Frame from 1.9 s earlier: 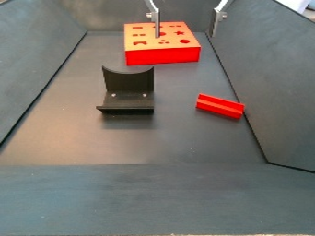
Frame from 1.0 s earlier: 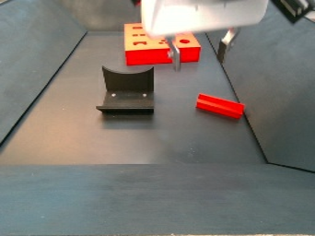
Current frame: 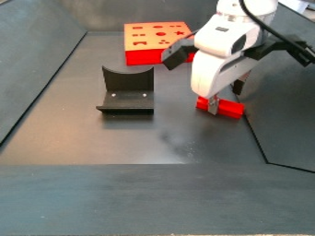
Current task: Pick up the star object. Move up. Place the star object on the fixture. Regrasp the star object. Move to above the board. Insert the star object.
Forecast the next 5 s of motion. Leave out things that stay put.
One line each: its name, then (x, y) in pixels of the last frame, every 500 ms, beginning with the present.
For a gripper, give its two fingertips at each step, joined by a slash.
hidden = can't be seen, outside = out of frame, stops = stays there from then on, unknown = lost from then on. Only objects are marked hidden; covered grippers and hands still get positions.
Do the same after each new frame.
red star peg: (220, 106) (220, 106) (222, 105) (221, 102) (223, 92) (226, 74) (231, 53) (232, 33) (216, 28) (191, 31) (170, 31)
gripper: (214, 110)/(234, 94) (216, 114)/(229, 104) (217, 112)/(226, 105) (215, 111)/(224, 104) (217, 100)/(226, 93) (220, 84)/(230, 77) (226, 63)/(236, 56) (233, 39)/(244, 33) (205, 37)/(221, 35) (179, 37)/(198, 38) (158, 39)/(176, 40)

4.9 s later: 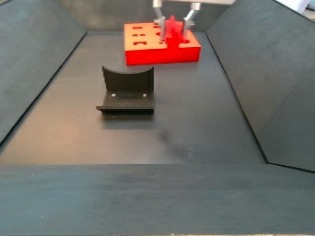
red star peg: (173, 33) (158, 27) (145, 25) (133, 23) (125, 22) hidden hidden (126, 84) stops
gripper: (163, 39)/(181, 40) (147, 34)/(167, 35) (134, 32)/(155, 32) (123, 31)/(144, 30) (117, 41)/(137, 40) (120, 71)/(137, 71) (119, 90)/(135, 89) (108, 87)/(143, 87) (102, 65)/(141, 65) (98, 34)/(140, 34) (102, 7)/(143, 6)

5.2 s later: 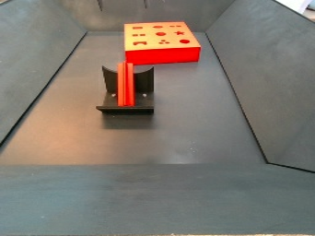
red star peg: (126, 84) (126, 84) (126, 84) (126, 84) (126, 84) (126, 84) (126, 84) (126, 84) (126, 84) (123, 79) (110, 60)
gripper: (102, 7)/(143, 5) (103, 9)/(144, 6) (102, 10)/(145, 7) (103, 8)/(146, 6) (102, 6)/(147, 4) (103, 12)/(147, 9) (110, 45)/(150, 41) (112, 68)/(149, 64) (112, 81)/(147, 77) (122, 80)/(138, 78) (102, 56)/(121, 54)

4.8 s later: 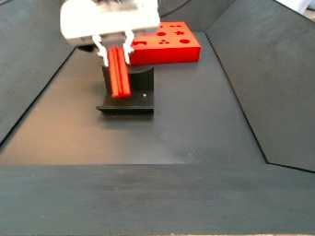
red star peg: (119, 72) (97, 43) (76, 13) hidden hidden hidden hidden hidden hidden (179, 1) (179, 11)
gripper: (111, 68)/(128, 66) (88, 38)/(108, 35) (65, 4)/(89, 2) outside outside outside outside outside outside outside (174, 8)/(185, 10)

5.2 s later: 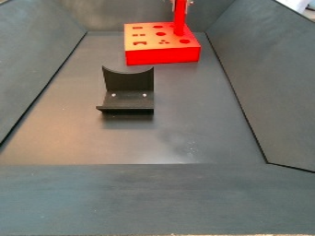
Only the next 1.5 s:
red star peg: (180, 16) (181, 18) (179, 25) (178, 30)
gripper: (175, 10)/(185, 12) (176, 12)/(187, 14) (174, 19)/(184, 21) (173, 24)/(182, 26)

